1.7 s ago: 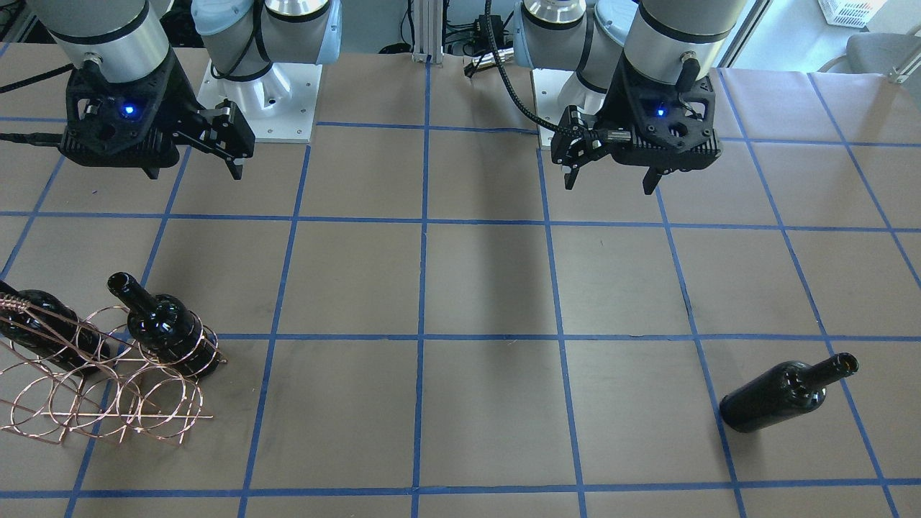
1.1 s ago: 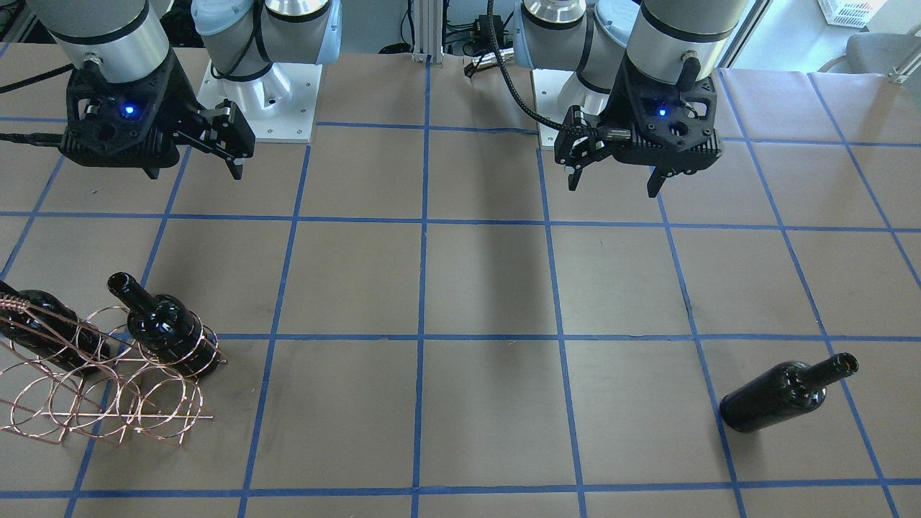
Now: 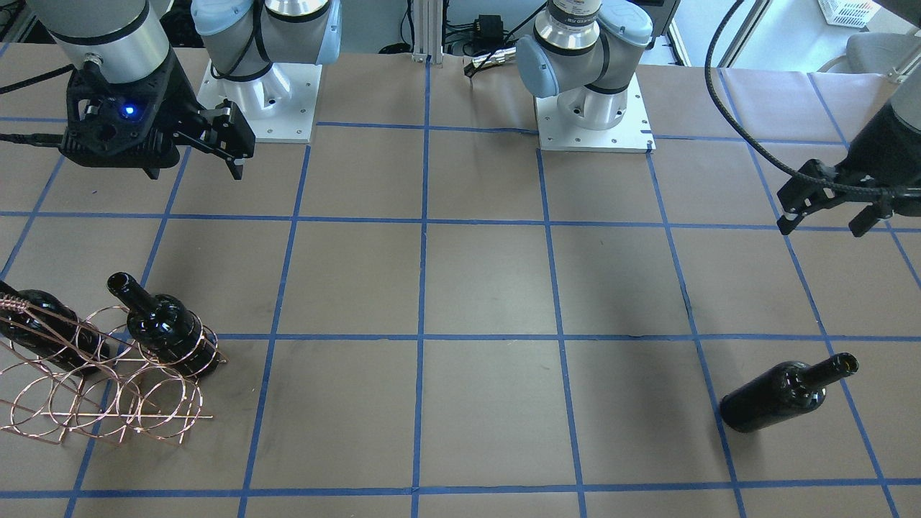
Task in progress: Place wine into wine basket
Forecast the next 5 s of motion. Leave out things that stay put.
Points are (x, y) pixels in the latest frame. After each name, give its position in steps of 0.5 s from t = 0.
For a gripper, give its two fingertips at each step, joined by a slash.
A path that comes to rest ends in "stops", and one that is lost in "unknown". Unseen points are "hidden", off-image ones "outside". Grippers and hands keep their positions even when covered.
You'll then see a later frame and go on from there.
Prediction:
dark wine bottle: (783, 394) (783, 394) (783, 394) (783, 394) (783, 394) (783, 394) (783, 394) (774, 390) (743, 374) (712, 358) (665, 336)
robot's left gripper: (849, 233)/(782, 232) (864, 294)/(799, 290) (855, 336)/(796, 331) (852, 360)/(797, 356) (849, 374)/(791, 369) (859, 382)/(804, 378) (847, 382)/(807, 380) (840, 380)/(805, 378) (835, 378)/(812, 377) (822, 360)/(799, 359) (687, 310)/(665, 314)

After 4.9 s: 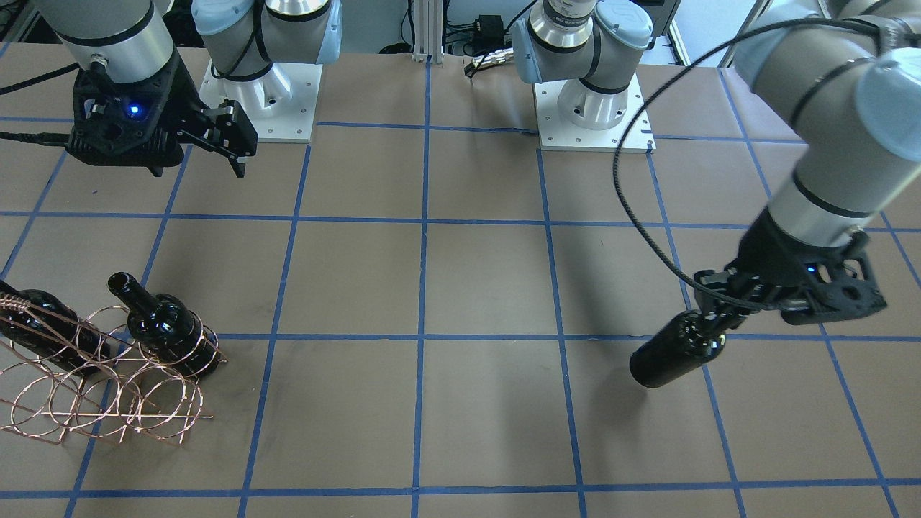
dark wine bottle: (686, 345) (577, 295) (471, 246) (457, 242) (449, 241) (443, 242) (445, 246) (447, 251) stops
robot's left gripper: (722, 322)/(700, 325) (567, 253)/(546, 258) (486, 209)/(467, 217) (467, 208)/(450, 217) (459, 207)/(442, 216) (458, 209)/(441, 218) (459, 214)/(442, 223) (464, 219)/(447, 228) (463, 222)/(446, 231) (471, 213)/(436, 230) (492, 205)/(438, 228)

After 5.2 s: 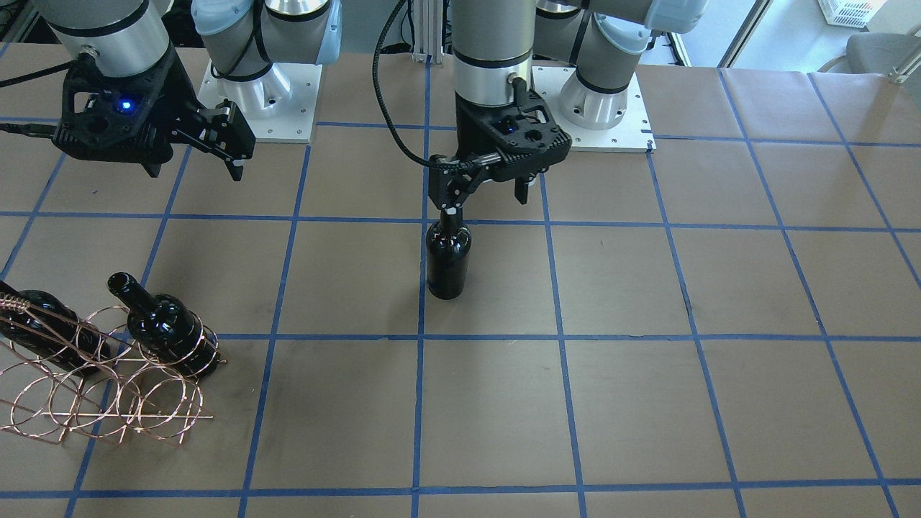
robot's left gripper: (518, 204)/(460, 225) (623, 197)/(554, 203) (697, 193)/(627, 186) (702, 189)/(632, 181) stops
robot's right gripper: (236, 176)/(159, 171) (290, 183)/(213, 184) (406, 184)/(337, 191) (480, 182)/(416, 191) (485, 195)/(426, 202) (480, 205)/(428, 212) (471, 208)/(430, 212) (462, 211)/(439, 213) (449, 214)/(449, 214) (463, 209)/(436, 212) (480, 207)/(422, 214)

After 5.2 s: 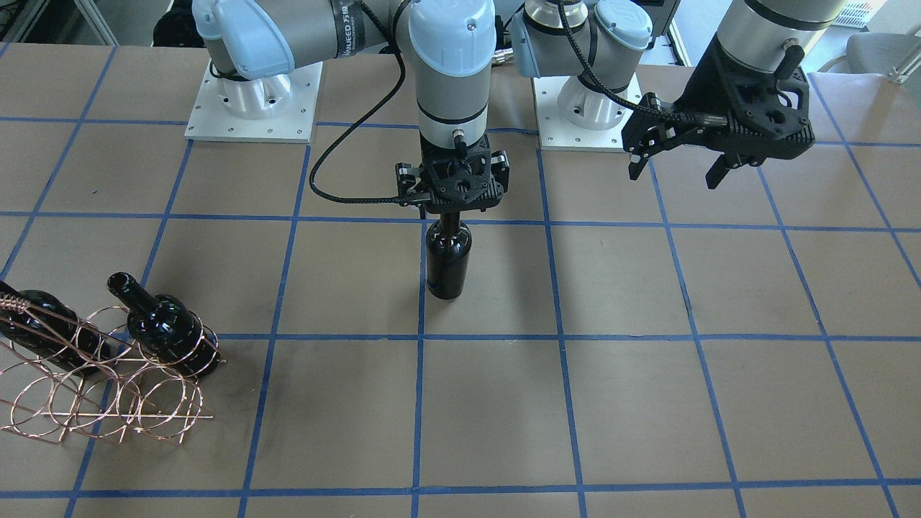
dark wine bottle: (448, 253) (448, 253) (437, 254) (421, 256) (355, 248) (255, 231) (155, 213) (83, 214) (57, 245) (56, 271) (61, 286)
robot's right gripper: (479, 210)/(423, 217) (474, 214)/(423, 219) (459, 218)/(439, 220) (446, 222)/(425, 224) (363, 210)/(338, 213) (247, 173)/(219, 176) (142, 161)/(112, 163) (47, 149)/(14, 151) (24, 188)/outside (26, 224)/outside (29, 240)/outside

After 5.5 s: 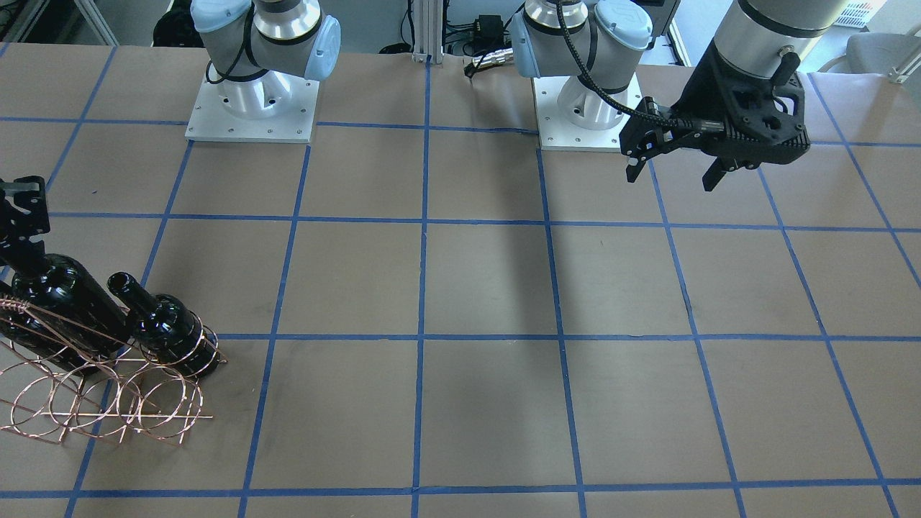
dark wine bottle: (66, 299) (70, 304) (74, 309) (77, 312) (81, 314) (85, 316) (89, 319) stops
robot's left gripper: (701, 187)/(631, 179) (699, 187)/(629, 180) (698, 191)/(628, 183) (699, 191)/(630, 184) (698, 195)/(629, 187) (693, 188)/(625, 180) (698, 177)/(628, 169) (707, 172)/(636, 165) (703, 214)/(632, 207) (712, 211)/(639, 203) (713, 206)/(640, 199)
robot's right gripper: (32, 248)/outside (34, 258)/(1, 265) (39, 265)/(7, 272) (40, 273)/(9, 280) (46, 275)/(16, 281) (50, 276)/(21, 283) (56, 281)/(27, 288) (63, 285)/(35, 292) (70, 288)/(43, 295) (73, 289)/(42, 297) (72, 253)/outside

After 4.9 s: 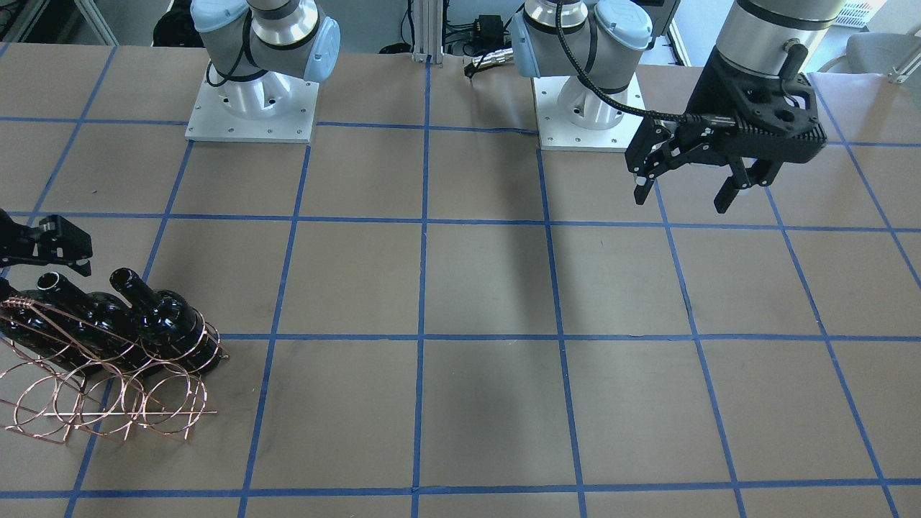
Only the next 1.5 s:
robot's left gripper: (713, 209)/(639, 201) (704, 192)/(633, 185) stops
robot's right gripper: (76, 267)/(3, 283) (67, 186)/outside (177, 177)/(92, 176) (226, 182)/(143, 182)

